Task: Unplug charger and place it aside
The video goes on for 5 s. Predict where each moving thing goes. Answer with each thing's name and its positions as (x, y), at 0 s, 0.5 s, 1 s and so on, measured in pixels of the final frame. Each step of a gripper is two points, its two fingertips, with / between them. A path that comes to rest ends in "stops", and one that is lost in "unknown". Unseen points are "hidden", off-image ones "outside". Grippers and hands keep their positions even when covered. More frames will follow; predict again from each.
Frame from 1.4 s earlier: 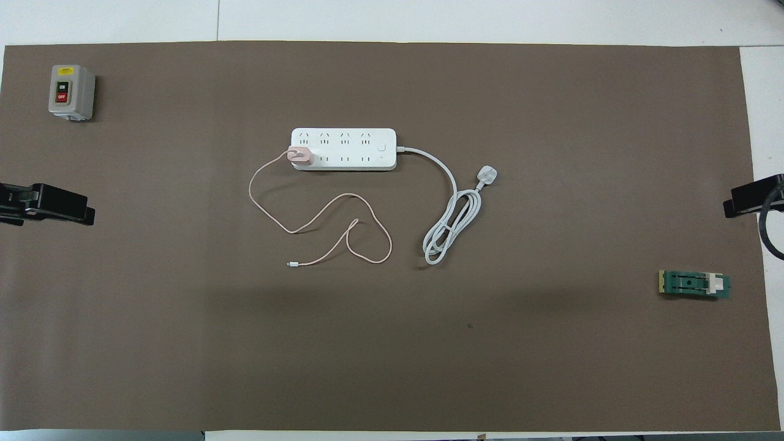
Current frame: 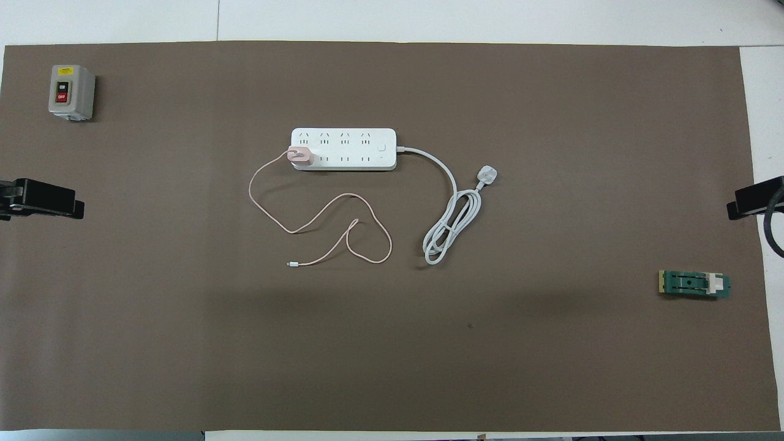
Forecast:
robot's left gripper: (75, 210)/(6, 213) (87, 192)/(21, 221) (154, 162)/(117, 217) (222, 121)/(211, 176) (274, 126)/(268, 174) (282, 119)/(276, 166) (302, 130)/(295, 174) (302, 135)/(295, 178) (301, 143)/(298, 167) stops
robot's right gripper: outside/(735, 211) outside/(723, 215) (658, 226)/(609, 196) (511, 212)/(482, 169) (418, 193)/(408, 147) (390, 185)/(386, 143) (384, 175)/(380, 134) (384, 169)/(380, 128) stops

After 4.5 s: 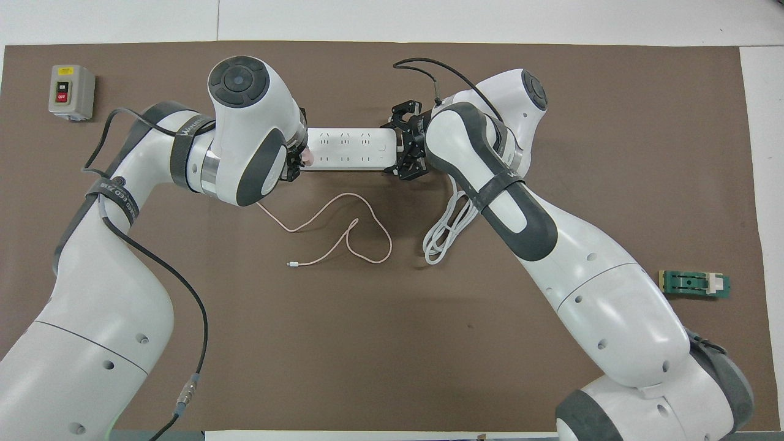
pink charger with cable: (299, 156) (299, 156) (299, 154) (277, 154) (205, 169) (154, 185) (154, 196) (153, 208) stops
robot's left gripper: (301, 149)/(299, 163) (301, 149)/(299, 163) (296, 144)/(294, 159) (266, 152)/(256, 165) (183, 183)/(166, 186) (162, 195)/(144, 196) (106, 195)/(60, 200) (23, 163)/outside (8, 174)/outside (71, 194)/(1, 204) (79, 203)/(10, 205)
robot's right gripper: (387, 168)/(383, 131) (387, 168)/(383, 131) (387, 168)/(383, 131) (387, 168)/(383, 131) (387, 167)/(382, 127) (397, 153)/(391, 110) (470, 156)/(453, 110) (597, 169)/(554, 136) (720, 155)/(661, 154) outside/(723, 194) (780, 197)/(714, 201)

